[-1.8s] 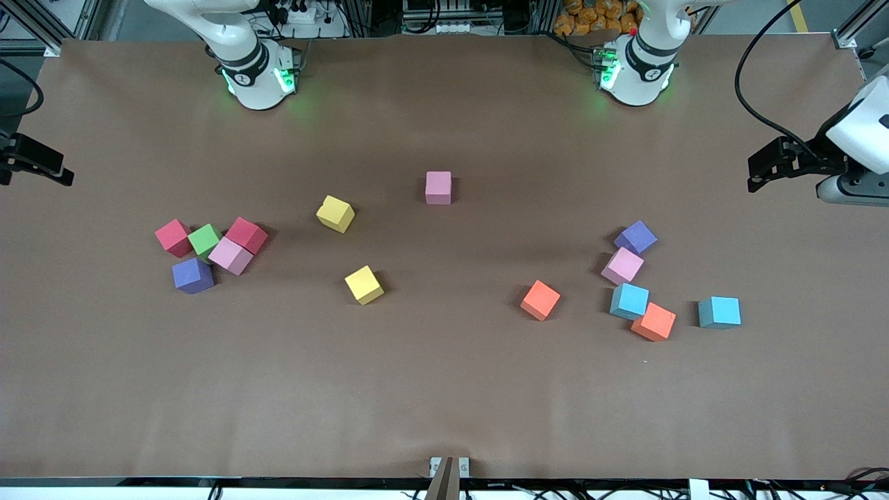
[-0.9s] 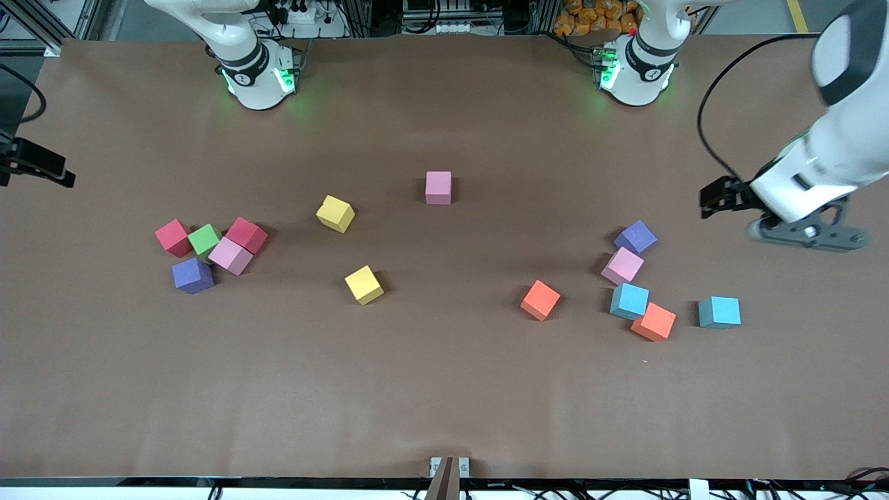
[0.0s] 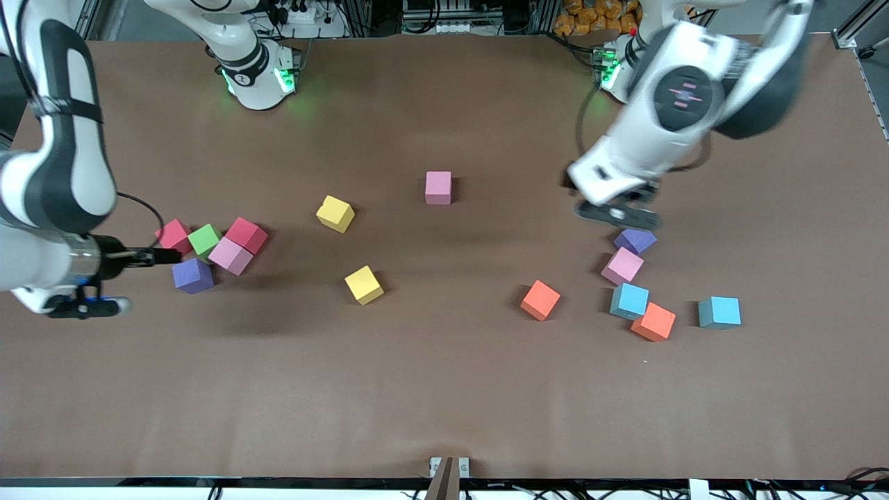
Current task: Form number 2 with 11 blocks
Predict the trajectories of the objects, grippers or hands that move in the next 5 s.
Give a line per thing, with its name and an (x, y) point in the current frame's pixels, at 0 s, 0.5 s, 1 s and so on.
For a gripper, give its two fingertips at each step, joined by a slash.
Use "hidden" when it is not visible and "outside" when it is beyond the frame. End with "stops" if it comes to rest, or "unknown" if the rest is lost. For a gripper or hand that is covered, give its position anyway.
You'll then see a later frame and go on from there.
pink cube: (439, 187) (439, 187) (439, 187) (439, 187) (439, 187) (439, 187) (440, 188) (439, 179) (437, 154) (440, 137) (444, 135)
yellow cube: (364, 285) (364, 285) (364, 285) (364, 285) (365, 285) (365, 286) (340, 286) (322, 282) (316, 272) (312, 264) (318, 256)
robot's left gripper: (574, 193)/(621, 201) (473, 167)/(514, 169) (429, 162)/(466, 159) (417, 163)/(453, 162) (415, 174)/(450, 173) (416, 179)/(451, 179) (420, 183)/(453, 183) (427, 184)/(447, 184) (427, 155)/(444, 155) (432, 125)/(449, 125) (435, 132)/(452, 131)
robot's right gripper: (135, 259)/(177, 257) (217, 270)/(254, 263) (277, 281)/(314, 270) (329, 284)/(363, 272) (347, 291)/(380, 279) (355, 291)/(378, 282) (335, 295)/(356, 287) (307, 283)/(327, 272) (300, 274)/(320, 262) (300, 269)/(320, 256) (301, 265)/(321, 251)

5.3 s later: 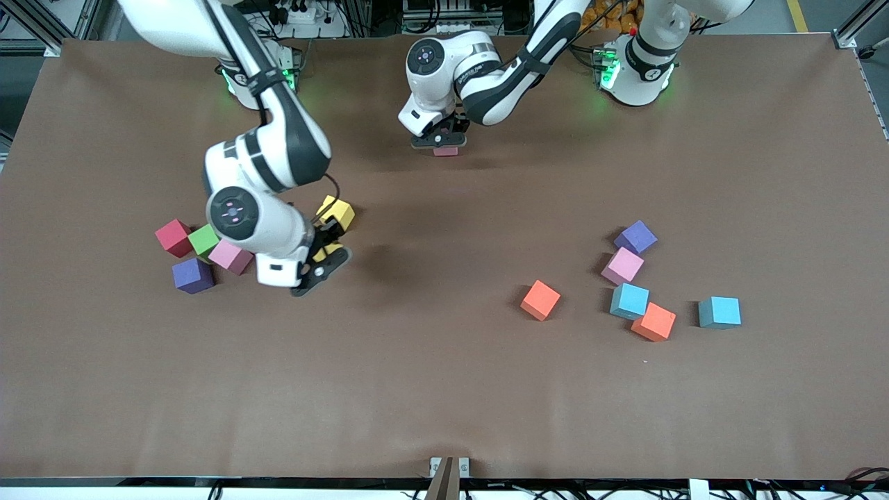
yellow cube: (328, 251) (350, 229) (366, 214) (373, 198) (377, 179) (405, 160) (412, 150) (417, 143) stops
robot's left gripper: (434, 135)/(452, 135) (426, 141)/(459, 137) (464, 164)/(503, 158) (538, 211)/(580, 208) (578, 229)/(620, 226) (595, 240)/(636, 242) (596, 244)/(637, 250) (607, 246)/(647, 259) (606, 259)/(644, 273) (610, 261)/(647, 276) (614, 255)/(650, 272)
robot's right gripper: (317, 258)/(336, 242) (339, 236)/(357, 220) (360, 225)/(376, 208) (369, 203)/(380, 183) (364, 189)/(372, 168) (403, 165)/(408, 145) (410, 156)/(414, 138) (415, 149)/(419, 131) stops

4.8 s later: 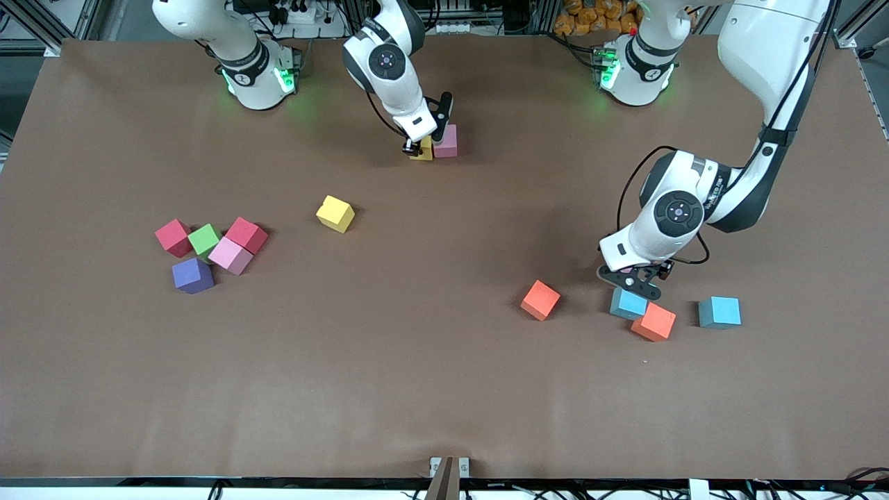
pink cube: (622, 265) (622, 265) (622, 265) (622, 265) hidden (617, 257) (603, 247) (587, 232) (576, 219) (565, 206) (548, 186)
robot's left gripper: (610, 258)/(646, 273) (616, 255)/(652, 271) (614, 254)/(650, 270) (607, 256)/(642, 272) (609, 264)/(631, 274) (598, 256)/(622, 264) (573, 238)/(597, 245) (555, 222)/(579, 231) (544, 209)/(567, 219) (547, 201)/(570, 211) (536, 184)/(559, 194)
robot's right gripper: (419, 151)/(423, 134) (421, 151)/(425, 133) (423, 153)/(430, 125) (426, 149)/(434, 119) (418, 149)/(428, 117) (358, 204)/(374, 171) (304, 231)/(324, 199) (304, 236)/(324, 206) (321, 229)/(340, 199) stops

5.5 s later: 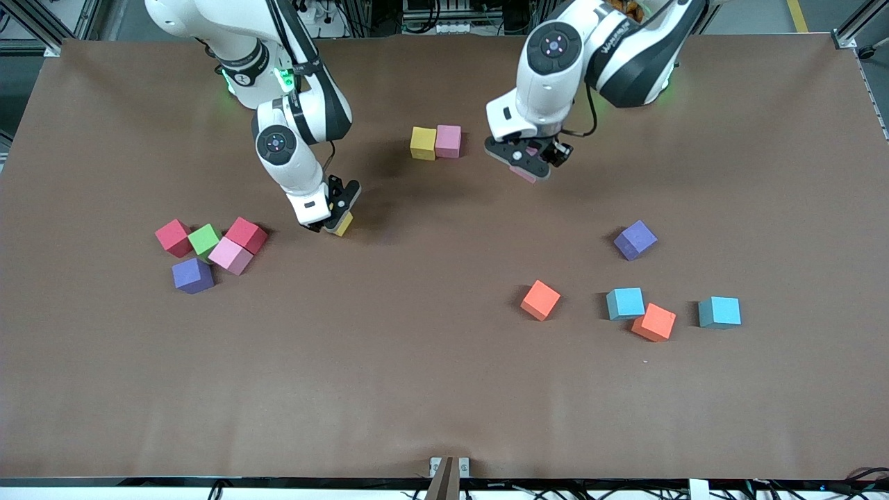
yellow cube: (335, 218) (337, 218) (355, 216) (377, 208) (395, 200) (399, 198) (387, 206) (381, 210) (368, 217) (367, 221) (370, 225)
pink cube: (529, 164) (523, 152) (506, 138) (489, 123) (483, 124) (482, 125) (482, 130) (483, 135) stops
robot's left gripper: (521, 153)/(543, 164) (516, 141)/(537, 153) (498, 127)/(516, 139) (485, 111)/(501, 123) (477, 113)/(492, 126) (479, 113)/(490, 128) (475, 113)/(484, 130) (481, 125)/(489, 142) (480, 126)/(485, 143) stops
robot's right gripper: (326, 225)/(337, 207) (329, 225)/(339, 208) (345, 222)/(356, 206) (365, 212)/(378, 197) (385, 198)/(402, 187) (384, 199)/(402, 192) (363, 213)/(383, 209) (369, 204)/(390, 206) (356, 211)/(377, 214) (356, 214)/(376, 218) (363, 218)/(381, 224)

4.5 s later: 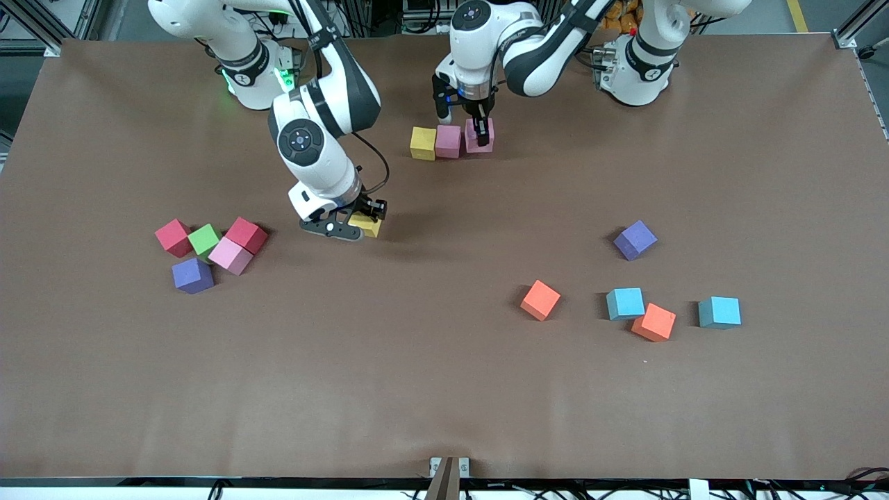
yellow cube: (367, 221) (369, 224) (372, 225) (372, 224) (372, 224) (372, 224) (372, 224) (372, 225) (383, 226) (404, 222) (436, 206)
robot's left gripper: (478, 127)/(481, 144) (477, 128)/(480, 145) (475, 129)/(477, 145) (474, 131)/(475, 148) (473, 131)/(475, 148) (470, 131)/(472, 147) (469, 126)/(472, 150) (470, 124)/(474, 152) (472, 110)/(485, 136) (507, 129)/(537, 151) (559, 177)/(599, 193)
robot's right gripper: (356, 214)/(376, 218) (363, 218)/(381, 224) (364, 220)/(382, 225) (365, 219)/(385, 222) (365, 219)/(385, 222) (365, 219)/(385, 223) (365, 219)/(385, 223) (365, 220)/(385, 223) (375, 220)/(395, 224) (390, 217)/(409, 221) (429, 203)/(449, 205)

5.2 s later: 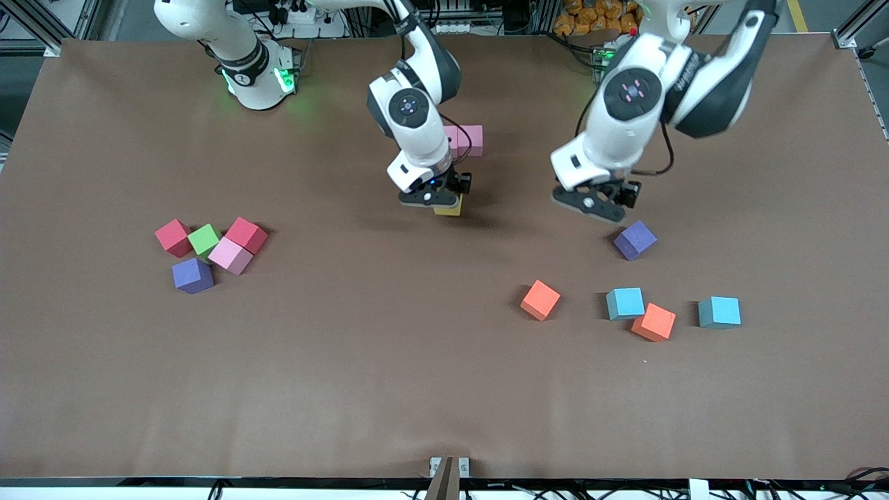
yellow cube: (447, 200) (459, 182) (464, 176) (467, 171) (468, 169) stops
robot's left gripper: (570, 190)/(611, 205) (598, 213)/(639, 227) (630, 223)/(667, 243) (636, 225)/(667, 251) (630, 224)/(657, 251) (626, 223)/(652, 250) (623, 222)/(649, 250) (624, 224)/(650, 251) (624, 227)/(649, 254) (626, 229)/(649, 254) (633, 240)/(649, 256)
robot's right gripper: (438, 196)/(457, 197) (449, 178)/(468, 178) (456, 173)/(475, 173) (459, 168)/(478, 168) (460, 165)/(479, 165) (460, 163)/(478, 163) (459, 162)/(478, 162) (452, 161)/(482, 161) (452, 164)/(485, 164) (451, 171)/(486, 170) (393, 224)/(431, 221)

